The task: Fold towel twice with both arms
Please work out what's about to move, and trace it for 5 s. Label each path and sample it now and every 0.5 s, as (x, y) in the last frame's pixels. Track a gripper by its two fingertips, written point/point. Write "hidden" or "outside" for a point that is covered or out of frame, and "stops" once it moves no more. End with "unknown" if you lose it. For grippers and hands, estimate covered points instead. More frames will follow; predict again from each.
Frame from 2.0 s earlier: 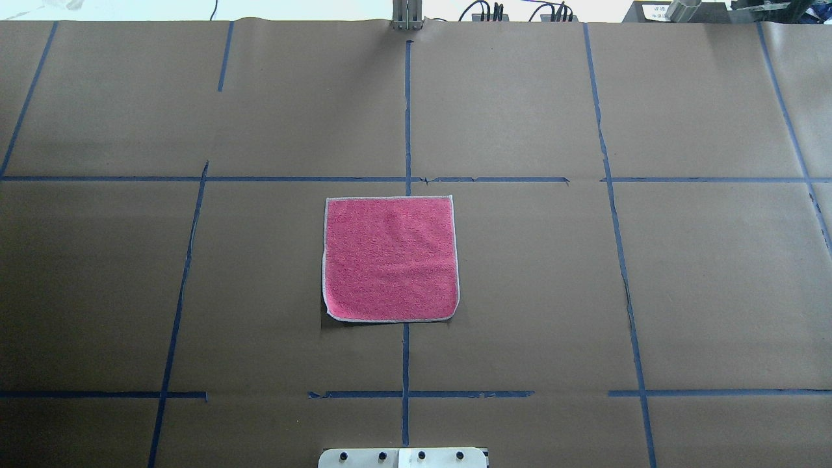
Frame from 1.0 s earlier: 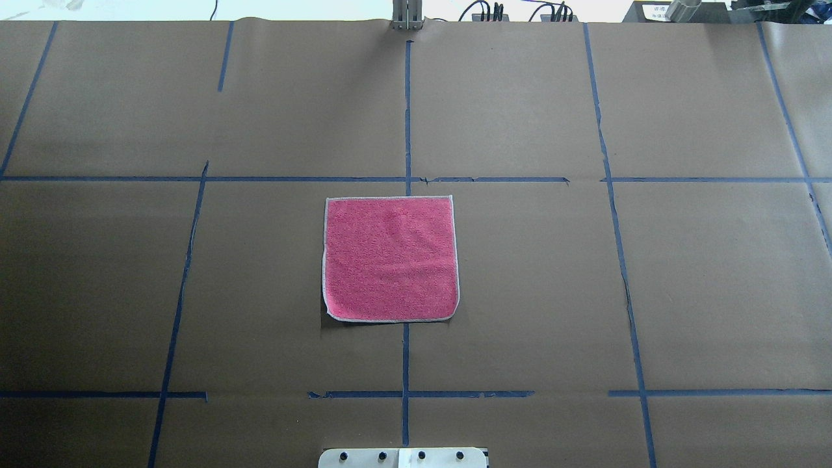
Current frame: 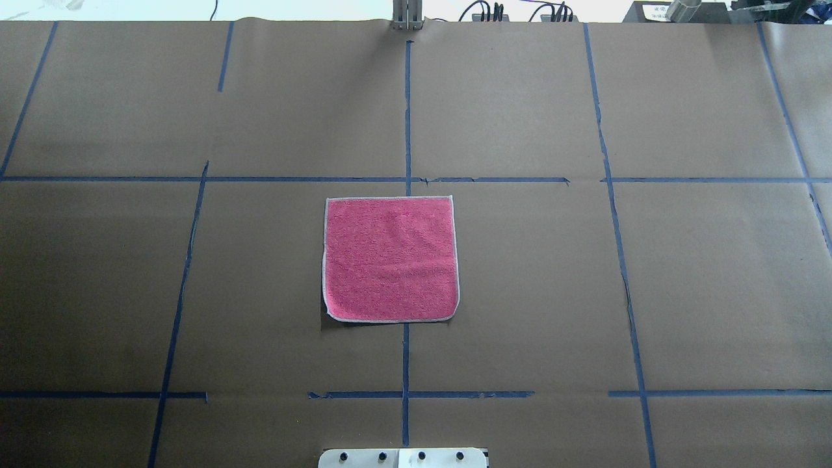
robot's left gripper: outside (26, 161)/(77, 167) (151, 195)/(204, 190) (243, 263)/(297, 246) (295, 317)/(341, 300) (308, 317)/(347, 302) (319, 314)/(340, 307) (332, 311)/(332, 311) stops
robot's right gripper: outside (816, 135)/outside (710, 126)/(758, 130) (632, 155)/(685, 158) (549, 198)/(600, 206) (506, 241)/(556, 251) (485, 260)/(535, 270) (474, 270)/(524, 280) (450, 283)/(497, 294) (437, 298)/(479, 309) (440, 306)/(472, 314)

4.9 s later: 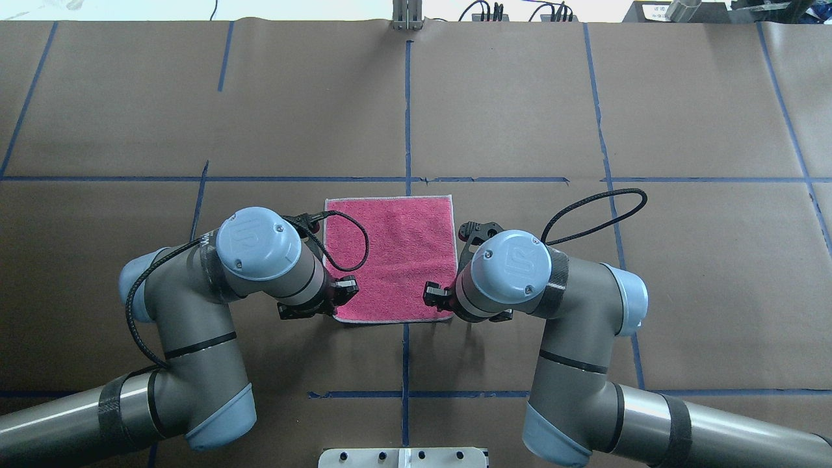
pink and grey towel: (391, 259) (391, 259) (391, 259) (390, 248) (390, 237) (389, 228) (389, 222) stops
robot's left gripper: (332, 311)/(333, 311) (332, 311)/(333, 311) (333, 310)/(334, 310) (328, 291)/(329, 291) (326, 269)/(327, 269) (326, 237)/(326, 236) (322, 204)/(335, 197) (301, 196)/(342, 176) (292, 216)/(334, 194) (310, 253)/(345, 232) (317, 257)/(343, 242)
robot's right gripper: (439, 306)/(473, 314) (455, 312)/(455, 312) (454, 305)/(454, 305) (460, 281)/(461, 281) (463, 263)/(463, 264) (450, 220)/(450, 220) (446, 179)/(452, 182) (446, 155)/(478, 169) (460, 133)/(503, 152) (501, 128)/(548, 142) (528, 130)/(576, 142)

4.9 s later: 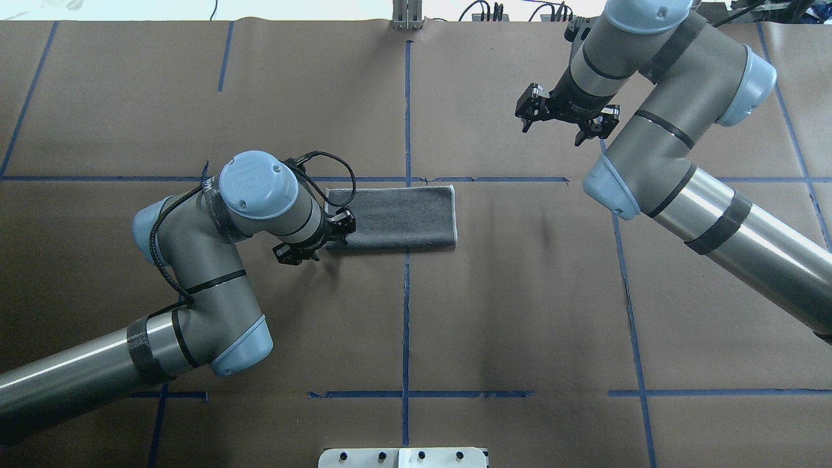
pink and grey towel: (390, 217) (390, 217) (391, 218) (392, 218) (401, 218) (415, 217) (428, 216) stops
robot's left gripper: (316, 258)/(344, 241) (318, 257)/(340, 243) (319, 255)/(337, 245) (330, 249)/(332, 248) (347, 234)/(347, 233) (396, 212)/(396, 212) (450, 202)/(450, 202) (466, 227)/(468, 226) (458, 237)/(496, 217) (396, 249)/(445, 225) (252, 218)/(312, 204)
robot's right gripper: (526, 130)/(573, 142) (532, 132)/(580, 144) (534, 133)/(582, 145) (537, 132)/(584, 145) (559, 137)/(607, 146) (623, 168)/(672, 168) (665, 181)/(714, 177) (669, 181)/(719, 178) (671, 182)/(720, 178) (706, 177)/(756, 172) (807, 170)/outside

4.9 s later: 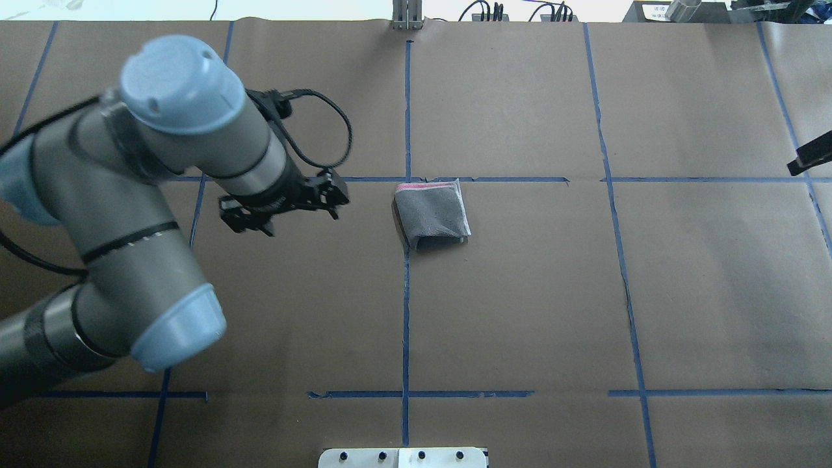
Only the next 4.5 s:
robot's left gripper: (277, 229)/(335, 213) (108, 156)/(171, 151) outside outside outside outside outside outside stops
robot's right gripper: (789, 171)/outside outside outside outside outside outside outside stops

